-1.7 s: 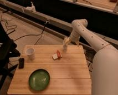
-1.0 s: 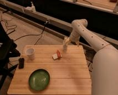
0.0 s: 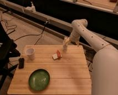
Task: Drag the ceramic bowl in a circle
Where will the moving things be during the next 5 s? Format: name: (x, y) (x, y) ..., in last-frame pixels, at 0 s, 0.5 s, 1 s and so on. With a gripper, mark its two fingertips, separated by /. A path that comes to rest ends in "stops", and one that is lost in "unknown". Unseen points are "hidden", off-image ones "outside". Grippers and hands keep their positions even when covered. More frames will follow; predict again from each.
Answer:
green ceramic bowl: (39, 80) (39, 80) (39, 80) (39, 80) (39, 80) (39, 80) (39, 80) (39, 80) (38, 81) (38, 81) (43, 77)
robot's right gripper: (67, 45)/(78, 47) (67, 45)/(78, 47) (63, 48)/(75, 48) (55, 59)/(67, 57) (48, 68)/(60, 63) (48, 68)/(59, 64) (44, 73)/(55, 67) (41, 80)/(51, 73) (43, 78)/(49, 75) (46, 76)/(47, 76) (52, 72)/(53, 72)

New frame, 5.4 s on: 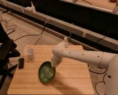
green ceramic bowl: (47, 72) (39, 74) (42, 77) (47, 74) (46, 74) (42, 78) (48, 76) (44, 73) (38, 78) (40, 81) (44, 75)
robot's right gripper: (54, 67)/(55, 66) (47, 68)/(47, 67) (50, 74)/(51, 73) (57, 71)/(58, 70) (51, 68)/(51, 67) (49, 74)/(49, 74) (57, 72)/(58, 72) (52, 67)/(52, 66) (46, 75)/(47, 74) (53, 76)/(54, 76) (57, 68)/(58, 68)

